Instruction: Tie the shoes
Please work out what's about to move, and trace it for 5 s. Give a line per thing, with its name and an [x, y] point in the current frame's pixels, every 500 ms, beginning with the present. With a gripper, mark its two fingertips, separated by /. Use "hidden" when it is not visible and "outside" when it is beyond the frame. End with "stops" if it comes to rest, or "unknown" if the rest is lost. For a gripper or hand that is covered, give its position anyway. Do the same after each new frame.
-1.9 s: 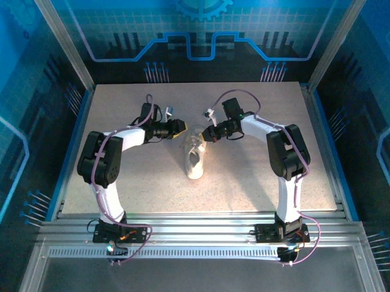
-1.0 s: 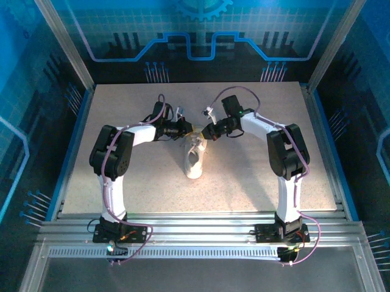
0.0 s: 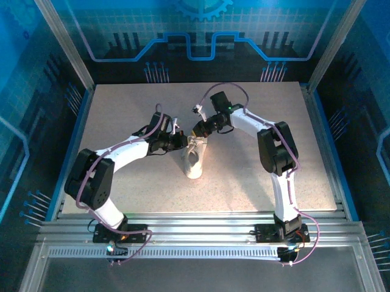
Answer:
grey shoe: [195, 152] [195, 152] [195, 152] [195, 152] [195, 152] [195, 152] [195, 152] [195, 152] [195, 152] [198, 153] [204, 153]
robot's left gripper: [187, 143]/[188, 143] [186, 145]/[186, 145] [199, 145]/[200, 145] [198, 146]/[203, 146] [197, 141]/[203, 141] [179, 127]/[185, 127] [171, 126]/[176, 125] [174, 128]/[178, 127] [175, 153]/[177, 152] [194, 164]/[197, 164] [195, 156]/[200, 156]
robot's right gripper: [192, 134]/[192, 134] [194, 133]/[194, 133] [192, 134]/[192, 134] [191, 129]/[195, 128] [208, 120]/[214, 120] [196, 145]/[204, 145] [187, 153]/[197, 150] [197, 155]/[199, 154] [197, 155]/[202, 154] [208, 150]/[215, 149] [207, 150]/[216, 148]

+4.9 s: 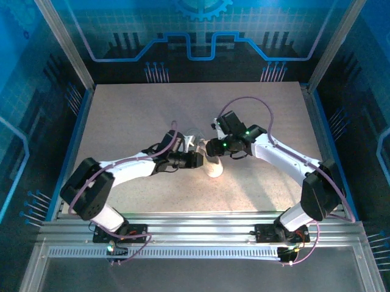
robot's left gripper: [199, 161]/[203, 161] [182, 134]/[186, 132] [190, 140]/[195, 136] [196, 138]/[197, 137] [195, 136]/[195, 136] [191, 148]/[191, 148] [188, 153]/[189, 153] [187, 154]/[190, 153] [187, 142]/[193, 142] [194, 141]/[197, 141] [197, 143]/[200, 143]
robot's right gripper: [210, 151]/[218, 149] [204, 154]/[213, 151] [206, 156]/[211, 152] [209, 152]/[209, 152] [215, 142]/[215, 142] [215, 142]/[215, 142] [217, 144]/[217, 144] [216, 148]/[220, 147] [221, 136]/[226, 135] [203, 144]/[208, 141] [203, 145]/[208, 142]

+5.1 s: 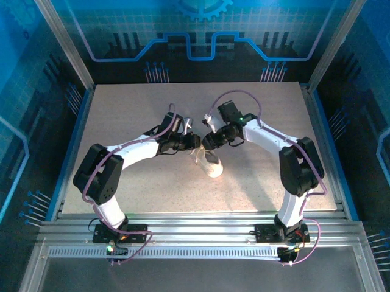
robot's left gripper: [197, 144]/[200, 143] [198, 144]/[201, 143] [198, 144]/[202, 143] [197, 144]/[203, 143] [183, 137]/[190, 136] [188, 144]/[194, 141] [195, 144]/[196, 143] [197, 149]/[198, 149] [192, 153]/[192, 153] [190, 154]/[191, 154] [184, 150]/[190, 149]
robot's right gripper: [204, 146]/[209, 143] [208, 143]/[208, 143] [215, 137]/[215, 137] [217, 137]/[219, 136] [224, 140]/[229, 141] [215, 143]/[220, 145] [210, 143]/[212, 144] [215, 138]/[215, 138] [218, 143]/[218, 143] [218, 145]/[219, 145] [226, 134]/[232, 134]

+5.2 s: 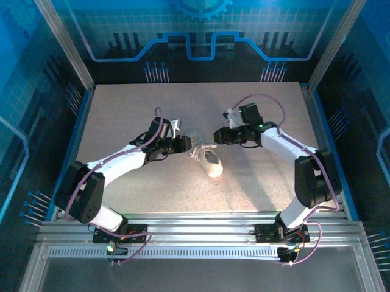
robot's left gripper: [185, 144]/[191, 143] [198, 138]/[202, 138] [202, 143]/[206, 143] [202, 144]/[206, 144] [201, 143]/[208, 143] [189, 142]/[196, 144] [188, 145]/[194, 148] [190, 146]/[195, 150] [194, 150]/[194, 151] [193, 154]/[194, 155] [190, 159]/[190, 159]
robot's right gripper: [214, 138]/[219, 138] [207, 147]/[211, 146] [211, 148]/[211, 148] [216, 140]/[216, 140] [218, 135]/[224, 135] [224, 139]/[229, 142] [215, 144]/[220, 148] [213, 144]/[218, 148] [215, 142]/[215, 142] [215, 131]/[215, 131] [217, 140]/[217, 140]

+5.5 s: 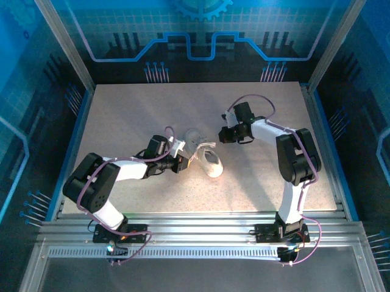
robot's left gripper: [189, 162]/[189, 162] [189, 161]/[189, 162] [191, 157]/[191, 158] [191, 157]/[191, 157] [191, 157]/[192, 157] [190, 158]/[190, 158] [190, 159]/[190, 160] [189, 160]/[189, 160] [187, 165]/[187, 165] [182, 155]/[187, 157] [198, 130]/[201, 132]
robot's right gripper: [220, 139]/[220, 139] [224, 140]/[230, 142] [215, 138]/[221, 141] [211, 143]/[217, 147] [212, 146]/[212, 146] [215, 138]/[215, 138] [217, 144]/[217, 144] [217, 145]/[217, 145] [218, 146]/[218, 146] [221, 131]/[230, 131] [223, 149]/[232, 151]

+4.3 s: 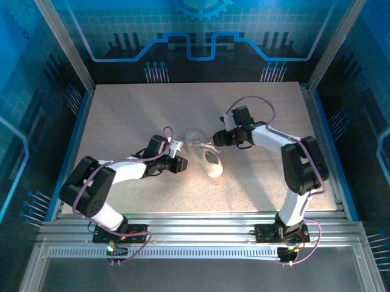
grey shoe: [204, 153] [203, 153] [202, 153] [197, 153] stops
white shoelace: [205, 146] [206, 146] [205, 146] [199, 146] [198, 148] stops
robot's left gripper: [183, 162]/[187, 164] [190, 139]/[194, 142] [197, 142]/[199, 144] [183, 139]/[187, 140] [181, 143]/[185, 147] [190, 141]/[192, 146] [189, 144]/[189, 144] [184, 147]/[184, 147] [187, 148]/[188, 149] [192, 147]/[192, 148] [187, 147]/[187, 147]
robot's right gripper: [215, 141]/[223, 140] [221, 141]/[230, 141] [223, 161]/[230, 163] [207, 165]/[214, 167] [212, 149]/[220, 150] [210, 153]/[218, 154] [207, 153]/[215, 154] [205, 156]/[213, 157] [200, 142]/[209, 142] [194, 143]/[203, 142] [195, 143]/[203, 142]

